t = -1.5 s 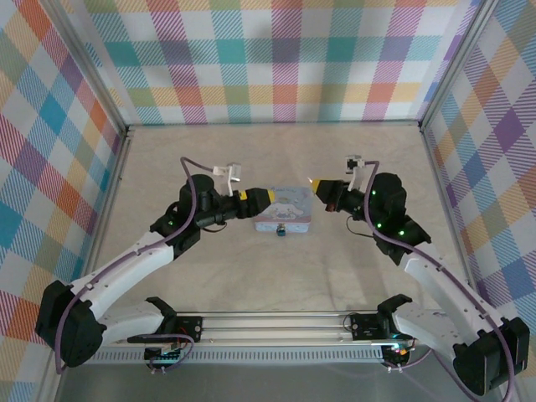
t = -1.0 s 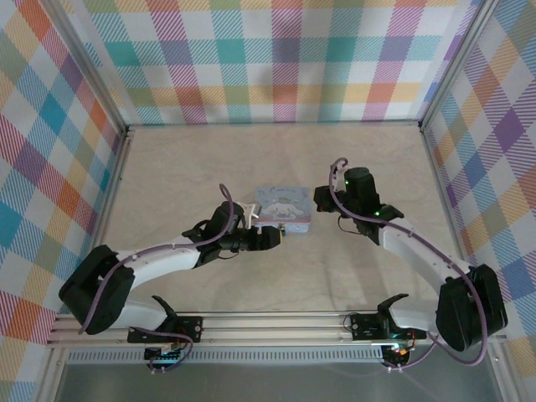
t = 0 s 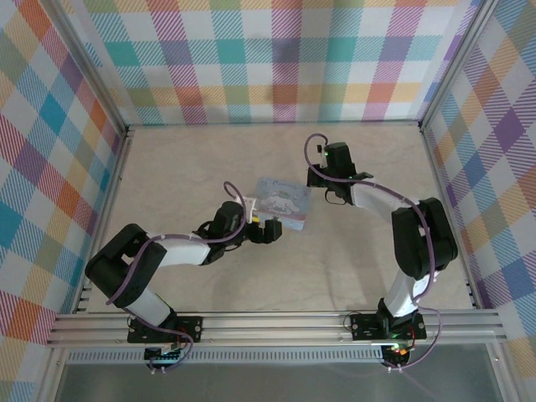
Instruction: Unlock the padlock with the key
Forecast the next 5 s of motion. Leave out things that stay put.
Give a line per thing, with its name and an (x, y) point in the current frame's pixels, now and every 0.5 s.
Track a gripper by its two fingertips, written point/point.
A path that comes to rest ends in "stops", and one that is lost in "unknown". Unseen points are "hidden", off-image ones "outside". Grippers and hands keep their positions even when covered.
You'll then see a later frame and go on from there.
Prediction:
robot's left gripper: (260, 221)/(281, 226) (267, 224)/(288, 234) (287, 225)/(302, 236) (292, 227)/(303, 232) (295, 225)/(302, 228) (286, 222)/(295, 223) (278, 219)/(286, 220) (274, 219)/(277, 219) (273, 221)/(275, 221) (274, 224)/(275, 224) (279, 225)/(281, 224)
robot's right gripper: (311, 172)/(311, 172) (309, 176)/(310, 176) (309, 174)/(309, 174) (309, 174)/(310, 174) (310, 174)/(310, 174) (308, 176)/(308, 176) (308, 177)/(308, 178) (307, 178)/(308, 178) (311, 176)/(312, 176) (315, 184)/(315, 184) (304, 180)/(305, 180)

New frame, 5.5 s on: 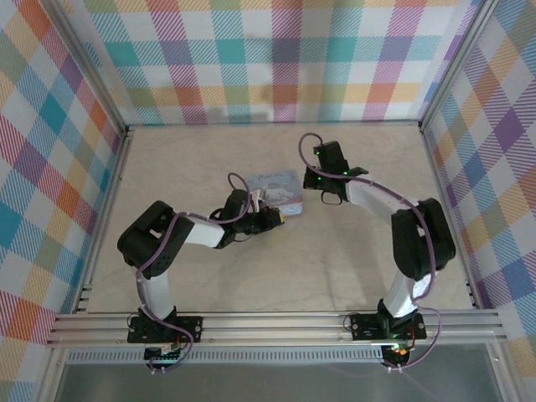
small silver key: hidden hidden (317, 184) (317, 209) (309, 215) (301, 220) (296, 220) (294, 218) stops
robot's left gripper: (281, 220)/(283, 220) (284, 216)/(285, 215) (285, 216)/(286, 215) (285, 214)/(286, 213) (286, 210)/(287, 209) stops
robot's right gripper: (310, 177)/(311, 177) (317, 176)/(318, 176) (321, 182)/(321, 182) (320, 210)/(320, 210) (313, 219)/(313, 219) (304, 221)/(304, 222) (297, 221)/(297, 222) (295, 218)/(295, 219) stops

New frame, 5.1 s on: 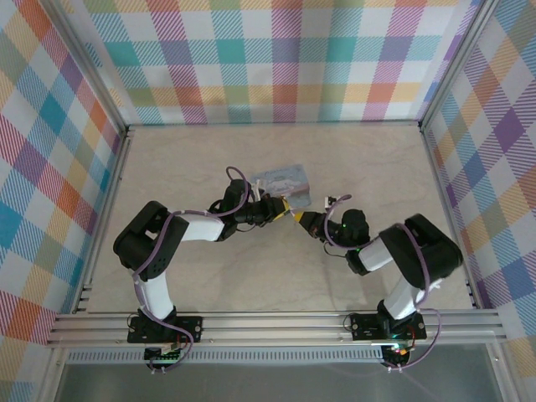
small silver key: (293, 215) (302, 211) (312, 206) (307, 188) hidden hidden hidden hidden (278, 183) (284, 186) (286, 185)
robot's left gripper: (286, 209)/(287, 208) (279, 219)/(283, 218) (265, 234)/(274, 230) (254, 185)/(264, 175) (275, 185)/(283, 173) (278, 180)/(282, 174) (280, 179)/(280, 179) (274, 176)/(274, 176) (279, 177)/(280, 177) (286, 177)/(286, 177) (285, 176)/(285, 176)
robot's right gripper: (296, 216)/(296, 216) (310, 206)/(311, 206) (315, 208)/(315, 208) (306, 191)/(306, 190) (279, 186)/(279, 186) (280, 180)/(280, 180) (280, 184)/(281, 182) (303, 180)/(317, 173) (287, 190)/(293, 191) (289, 179)/(289, 180) (287, 180)/(287, 180)

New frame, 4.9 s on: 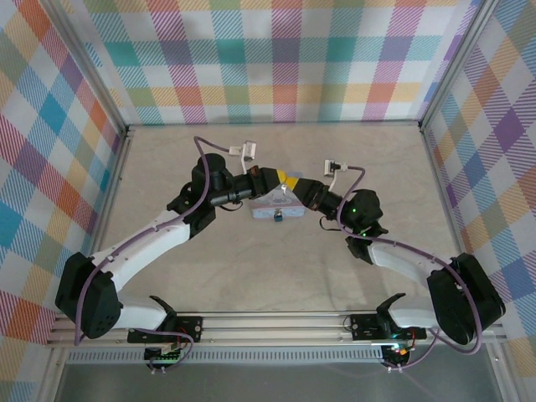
light blue tin box: (278, 195) (278, 195) (278, 195) (278, 195) (278, 193) (278, 193) (284, 192) (288, 191) stops
small blue padlock: (278, 215) (278, 215) (278, 215) (278, 215) (277, 214) (277, 214) (285, 212) stops
small silver key: (284, 188) (294, 177) (301, 160) (296, 151) hidden hidden hidden hidden hidden hidden hidden
robot's left gripper: (286, 177)/(286, 177) (271, 182)/(281, 178) (262, 228)/(276, 224) (266, 222)/(281, 219) (261, 213)/(277, 211) (271, 220)/(288, 224) (280, 214)/(296, 220) (292, 217)/(303, 221) (278, 216)/(293, 219) (277, 213)/(293, 217) (282, 213)/(298, 217)
robot's right gripper: (287, 180)/(287, 180) (298, 178)/(298, 178) (311, 159)/(312, 159) (297, 149)/(298, 149) (287, 155)/(288, 155) (281, 163)/(281, 163) (279, 166)/(280, 166) (279, 168)/(279, 168) (285, 165)/(285, 165) (302, 153)/(303, 153) (301, 164)/(302, 164)

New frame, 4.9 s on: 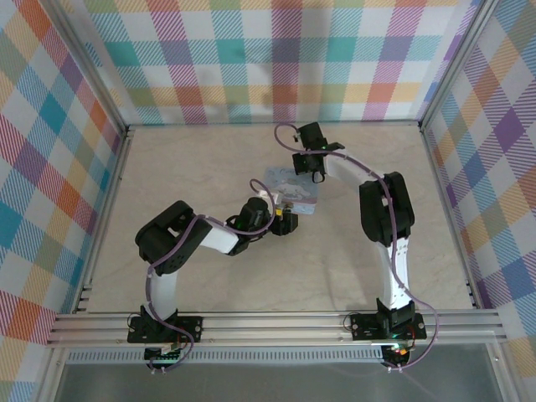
small blue padlock: (287, 210) (292, 209) (299, 211) (291, 213) hidden hidden (276, 209) (277, 208) stops
robot's left gripper: (282, 213)/(297, 217) (288, 213)/(301, 217) (299, 217)/(309, 220) (292, 216)/(304, 218) (280, 218)/(292, 217) (271, 215)/(282, 213) (268, 213)/(279, 212) (262, 211)/(276, 210) (273, 206)/(286, 207) (284, 208)/(294, 211) (285, 210)/(294, 211)
robot's right gripper: (302, 163)/(303, 163) (301, 163)/(302, 163) (301, 165)/(302, 165) (300, 168)/(301, 168) (301, 171)/(302, 171) (306, 173)/(306, 172) (319, 176)/(320, 176) (330, 175)/(331, 175) (324, 181)/(325, 181) (322, 181)/(322, 181) (319, 182)/(320, 182)

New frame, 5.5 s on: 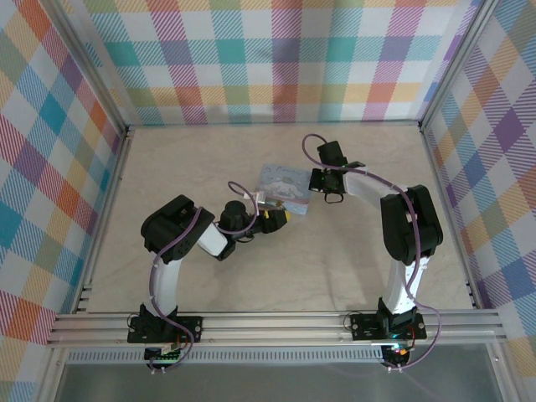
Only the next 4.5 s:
light blue tin box: (285, 189) (284, 189) (283, 190) (284, 191) (287, 192) (289, 189) (291, 183) (293, 179) stops
small blue padlock: (281, 209) hidden hidden hidden (282, 217) (285, 211) (291, 203) (294, 198) stops
small silver key: hidden hidden hidden hidden hidden (315, 193) (315, 200) (309, 205) (301, 206) (300, 204)
robot's left gripper: (282, 215)/(290, 215) (283, 212)/(292, 211) (283, 213)/(290, 213) (280, 214)/(283, 213) (281, 215)/(282, 215) (283, 211)/(284, 210) (291, 201)/(292, 200) (294, 197)/(295, 196) stops
robot's right gripper: (318, 184)/(318, 184) (316, 185)/(317, 185) (316, 185)/(316, 185) (316, 185)/(316, 185) (322, 180)/(322, 180) (320, 190)/(320, 190) (319, 203)/(319, 203) (310, 208)/(311, 208) (304, 207)/(304, 207) (303, 204)/(303, 204)

